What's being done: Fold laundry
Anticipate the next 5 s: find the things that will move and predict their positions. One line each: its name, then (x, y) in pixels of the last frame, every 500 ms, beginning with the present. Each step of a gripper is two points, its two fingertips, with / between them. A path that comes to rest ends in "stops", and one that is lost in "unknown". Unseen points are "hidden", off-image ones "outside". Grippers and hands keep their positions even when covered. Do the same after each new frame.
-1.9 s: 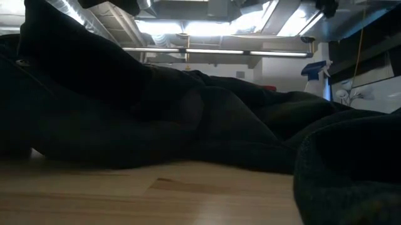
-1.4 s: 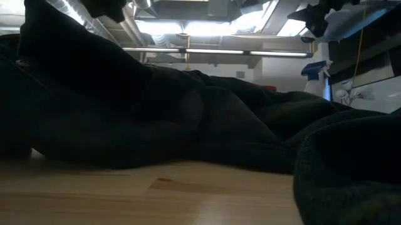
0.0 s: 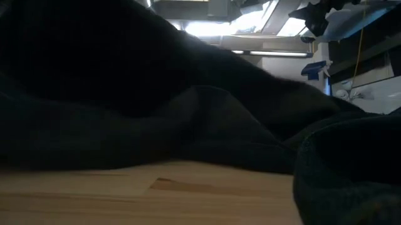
dark denim jeans: (180, 108) (187, 105) (198, 119) (204, 126) (203, 125) (198, 120) (198, 120) (200, 122) stops
robot's right gripper: outside/(290, 12) outside/(290, 12) (303, 2)/(297, 23) (364, 54)/(359, 74) (360, 102)/(366, 116) (371, 104)/(377, 118) (361, 102)/(368, 116) (377, 99)/(388, 115) (352, 91)/(364, 109) (368, 101)/(380, 118) (374, 118)/(390, 132)

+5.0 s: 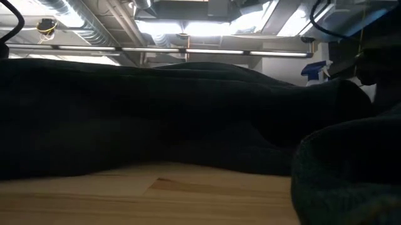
dark denim jeans: (202, 124) (204, 121) (212, 109) (198, 120) (195, 122) (195, 122) (196, 122) (200, 120) (197, 122) stops
robot's right gripper: (374, 118)/(390, 132) (327, 78)/(327, 79) (304, 15)/(304, 15) (324, 42)/(330, 50) (342, 75)/(356, 86) (383, 133)/outside (378, 129)/(379, 129) outside (327, 24)/(328, 25) (343, 60)/(364, 59) (360, 75)/(388, 72)

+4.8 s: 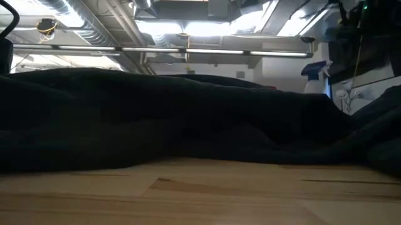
dark denim jeans: (197, 122) (197, 122) (197, 122) (198, 122) (199, 117) (195, 111) (189, 111) (191, 111) (189, 107) (187, 105) (187, 109)
robot's right gripper: (350, 66)/(376, 64) (368, 81)/(396, 77) (382, 87)/outside (385, 93)/(386, 93) (318, 37)/(318, 37) outside outside outside outside outside outside

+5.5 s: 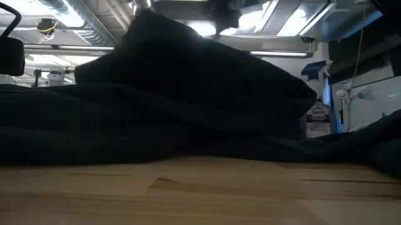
dark denim jeans: (188, 112) (188, 114) (188, 114) (188, 114) (199, 107) (202, 113) (187, 119) (179, 120) stops
robot's right gripper: (210, 15)/(217, 38) (273, 33)/(283, 50) (366, 112)/(395, 121) (374, 139)/outside (354, 88)/(354, 88) (304, 65)/(305, 65) (311, 71)/(325, 76) (366, 90)/(385, 94) (378, 108)/(395, 106) (379, 131)/(395, 124) (374, 137)/(375, 137)

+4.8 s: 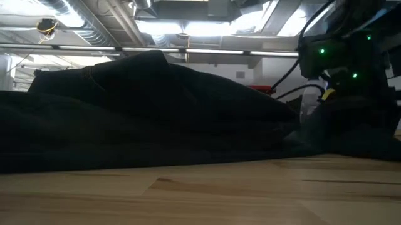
robot's right gripper: (378, 146)/(389, 143) (339, 83)/(339, 83) (347, 73)/(347, 73) (351, 75)/(353, 73) (338, 65)/(348, 62) (243, 31)/(250, 41) (187, 57)/(194, 70) (170, 72)/(177, 87) (164, 90)/(173, 104) (158, 79)/(167, 90) (172, 100)/(182, 110)

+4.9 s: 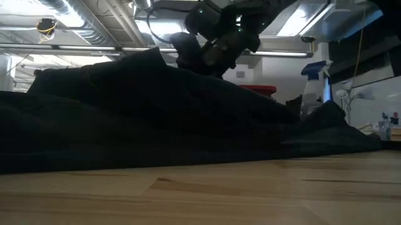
dark denim jeans: (172, 120) (171, 119) (168, 117) (168, 118) (169, 118) (169, 118) (169, 118) (168, 118) (174, 118) (186, 122) (191, 125)
robot's right gripper: (170, 98)/(179, 109) (161, 88)/(170, 103) (144, 71)/(145, 72) (142, 14)/(142, 14) (168, 52)/(172, 63) (148, 64)/(161, 95) (142, 80)/(156, 107) (138, 93)/(142, 101) (176, 51)/(177, 52) (260, 15)/(260, 15) outside

